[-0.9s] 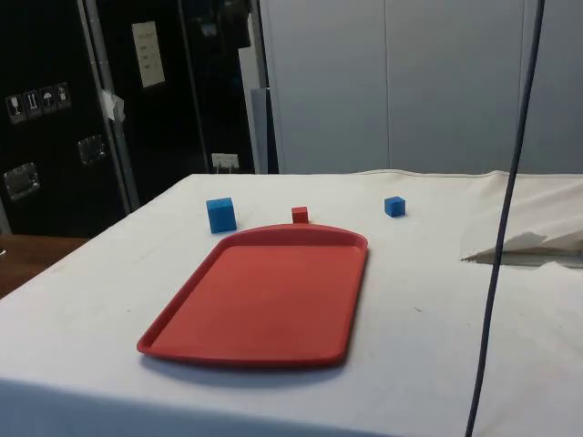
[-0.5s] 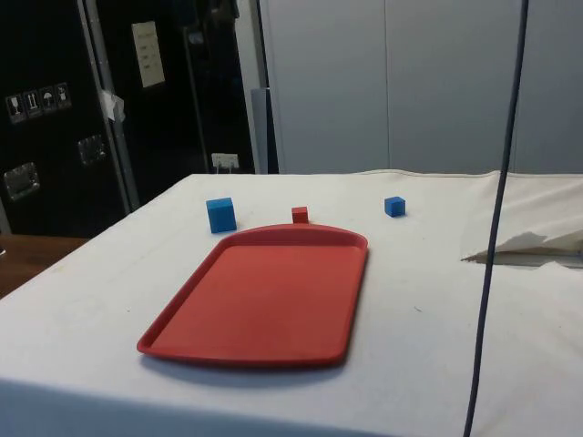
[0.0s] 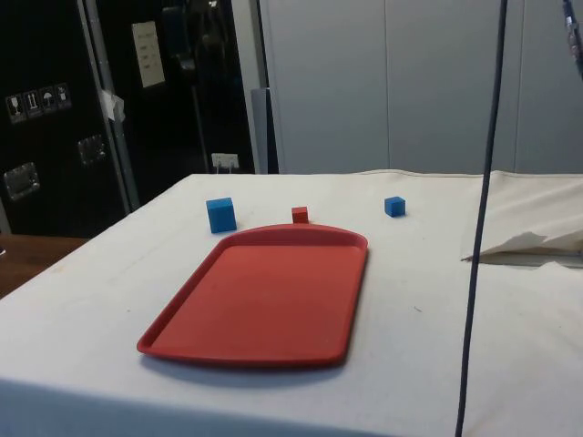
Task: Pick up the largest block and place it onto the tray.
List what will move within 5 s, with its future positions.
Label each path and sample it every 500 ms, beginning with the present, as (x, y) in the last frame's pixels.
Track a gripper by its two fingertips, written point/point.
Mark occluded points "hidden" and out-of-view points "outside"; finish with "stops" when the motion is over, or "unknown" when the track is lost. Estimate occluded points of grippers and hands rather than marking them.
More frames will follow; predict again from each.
large blue block: (221, 215) (221, 215) (221, 215) (221, 215) (221, 215) (221, 215) (221, 215) (221, 214) (220, 212) (223, 187) (228, 164)
black robot gripper: (189, 73)/(216, 79) (188, 102)/(214, 102) (188, 130)/(212, 125) (191, 154)/(210, 145) (197, 178)/(210, 164) (208, 196)/(215, 179) (214, 211)/(219, 193) (217, 217)/(220, 201) (218, 218)/(220, 205) (219, 192)/(223, 181) (225, 170)/(228, 159)

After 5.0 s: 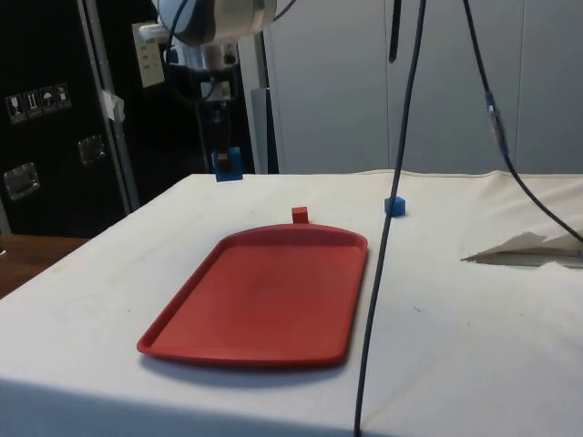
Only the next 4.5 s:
large blue block: (228, 164) (230, 156) (229, 159) (230, 167) (232, 176) (238, 197) (247, 228) (253, 247) (256, 256) (259, 266)
black robot gripper: (225, 170)/(228, 159) (226, 161)/(230, 152) (224, 167)/(229, 156) (226, 174)/(230, 163) (229, 183)/(233, 171) (234, 205)/(238, 192) (243, 237)/(247, 222) (248, 251)/(252, 233) (249, 251)/(254, 230) (250, 251)/(255, 227)

